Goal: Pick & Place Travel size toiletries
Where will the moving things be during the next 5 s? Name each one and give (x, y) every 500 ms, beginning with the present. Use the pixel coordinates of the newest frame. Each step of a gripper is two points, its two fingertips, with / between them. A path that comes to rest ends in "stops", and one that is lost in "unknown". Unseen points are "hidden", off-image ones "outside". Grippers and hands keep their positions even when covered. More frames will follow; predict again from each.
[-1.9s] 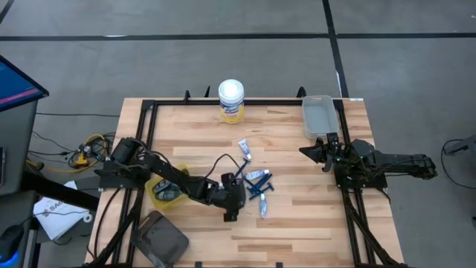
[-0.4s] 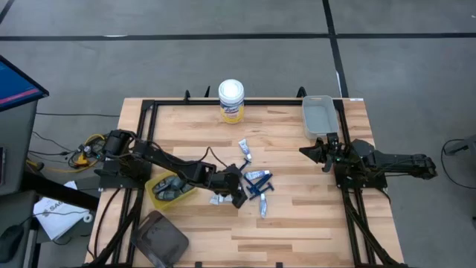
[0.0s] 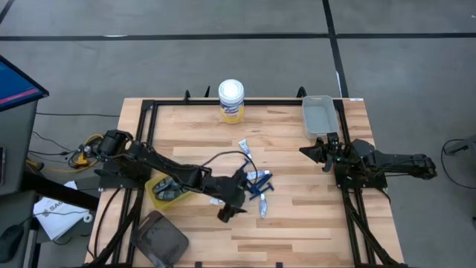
small toothpaste tube: (216, 194) (216, 194) (216, 194) (214, 194) (213, 194) (213, 194) (212, 194) (212, 194) (210, 196) (207, 198) (205, 199)
robot's left gripper: (254, 192)/(247, 209) (254, 189)/(244, 204) (251, 197)/(239, 209) (243, 195)/(232, 206) (243, 189)/(234, 202) (244, 181)/(243, 197) (241, 182)/(235, 197) (240, 185)/(230, 198) (238, 185)/(229, 197) (237, 186)/(230, 195) (243, 186)/(237, 195)

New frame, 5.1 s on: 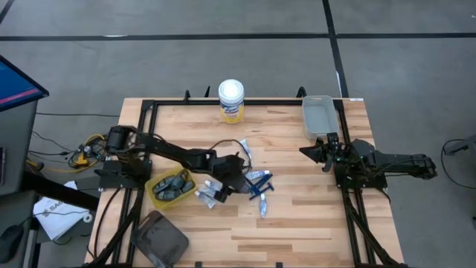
small gray bottle: (240, 185) (224, 165) (179, 173) (176, 181) stops
robot's left gripper: (245, 183)/(241, 192) (224, 163)/(227, 172) (176, 172)/(182, 179) (158, 179)/(165, 186) (163, 179)/(170, 185) (162, 181)/(172, 191) (180, 177)/(188, 186) (209, 166)/(215, 177) (233, 149)/(240, 161) (233, 158)/(239, 170) (234, 164)/(237, 171)

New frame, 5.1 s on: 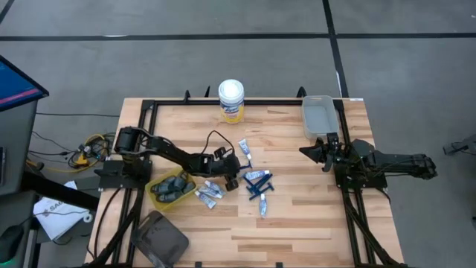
blue disposable razor: (239, 167) (231, 175) (223, 182) (203, 200) (175, 223) (158, 238) stops
robot's left gripper: (235, 166)/(236, 171) (235, 168)/(235, 169) (231, 169)/(231, 170) (192, 215)/(192, 216) (160, 236)/(160, 237) (150, 234)/(150, 235) (152, 234)/(149, 241) (200, 226)/(195, 235) (235, 159)/(236, 171) (249, 168)/(253, 179) (246, 169)/(250, 179)

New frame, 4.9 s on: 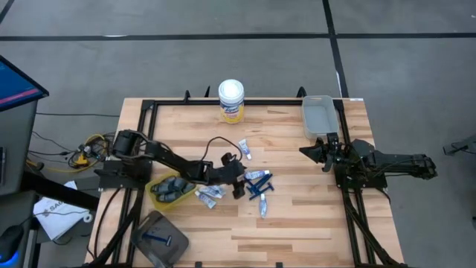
blue disposable razor: (251, 184) (251, 184) (252, 185) (254, 182) (254, 176) (251, 171) (232, 211) (190, 241) (173, 247) (166, 248) (165, 245)
blue disposable razor: (260, 184) (260, 184) (261, 184) (261, 182) (258, 181) (248, 186) stops
blue disposable razor: (259, 182) (259, 182) (260, 182) (260, 181) (256, 177) (244, 170) stops
robot's left gripper: (246, 168)/(251, 179) (243, 174)/(248, 183) (244, 177)/(246, 181) (245, 178)/(246, 180) (246, 164)/(247, 165) (242, 160)/(242, 161) (233, 200)/(233, 201) (191, 224)/(190, 226) (169, 237)/(168, 239) (166, 231)/(166, 233) (162, 229)/(162, 231)

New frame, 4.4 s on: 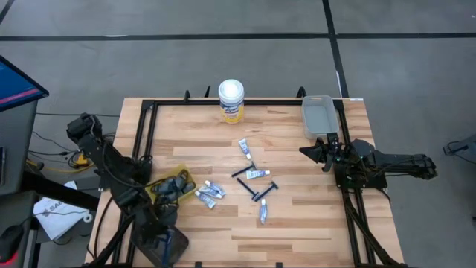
blue disposable razor: (166, 249) (165, 246) (164, 243) (163, 240) stops
robot's left gripper: (167, 232)/(166, 234) (164, 229)/(163, 231) (162, 229)/(161, 232) (162, 227)/(160, 234) (166, 232)/(165, 240) (212, 187)/(210, 195) (247, 171)/(246, 185) (257, 180)/(254, 192) (251, 186)/(247, 197) (247, 185)/(244, 194) (245, 187)/(245, 190)

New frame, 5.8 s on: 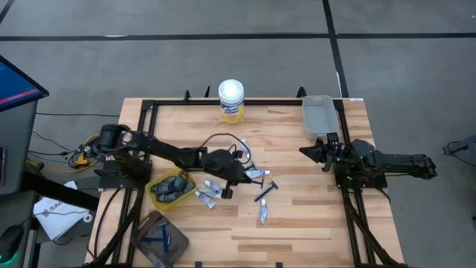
blue disposable razor: (251, 182) (221, 201) (171, 243) (161, 244) (164, 243) hidden (173, 244) stops
robot's left gripper: (251, 181)/(250, 182) (219, 200)/(218, 202) (168, 240)/(167, 241) (156, 242)/(155, 243) (159, 240)/(158, 243) (162, 236)/(160, 244) (209, 182)/(210, 192) (233, 144)/(240, 155) (239, 163)/(245, 172) (239, 168)/(244, 176) (241, 173)/(241, 174)

